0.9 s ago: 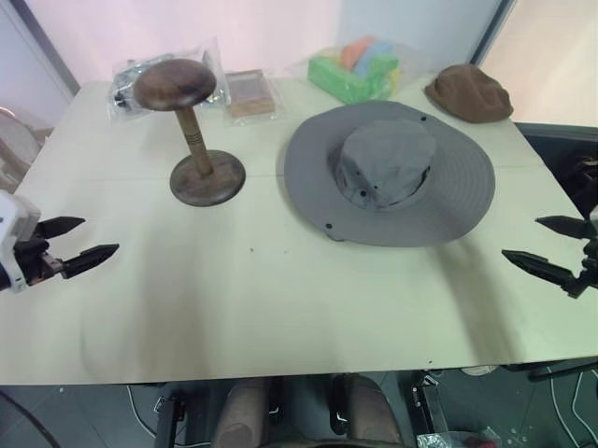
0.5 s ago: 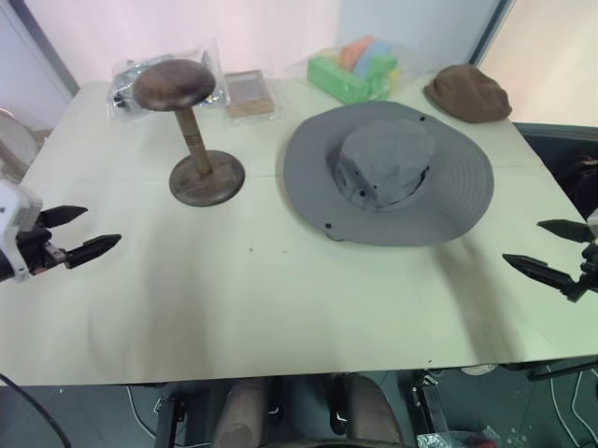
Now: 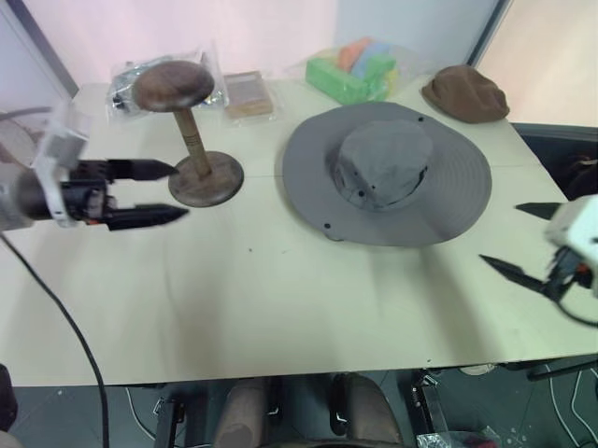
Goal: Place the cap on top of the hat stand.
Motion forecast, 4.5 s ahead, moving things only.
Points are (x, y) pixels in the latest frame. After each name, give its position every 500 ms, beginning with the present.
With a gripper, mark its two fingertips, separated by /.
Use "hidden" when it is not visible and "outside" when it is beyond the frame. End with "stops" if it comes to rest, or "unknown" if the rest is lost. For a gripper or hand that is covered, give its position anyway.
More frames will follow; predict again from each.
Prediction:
gray wide-brimmed hat: (388, 174) (388, 174) (388, 174) (363, 137) (286, 87) (149, 100) (132, 135) (135, 143) (139, 143) (140, 143)
left gripper: (179, 171)/(190, 211) (230, 194)/(228, 240) (240, 196)/(237, 242) (217, 173)/(225, 215) (126, 155)/(142, 192) (21, 158)/(40, 191) (0, 153)/(9, 181) (0, 181)/(21, 211) (0, 188)/(29, 216) (0, 197)/(19, 225)
right gripper: (514, 206)/(479, 255) (441, 210)/(416, 251) (406, 215)/(396, 238) (388, 184)/(385, 193) (323, 120)/(323, 124) (202, 109)/(203, 113) (192, 150)/(193, 154) (200, 173)/(201, 178) (231, 167)/(241, 197) (358, 112)/(346, 155)

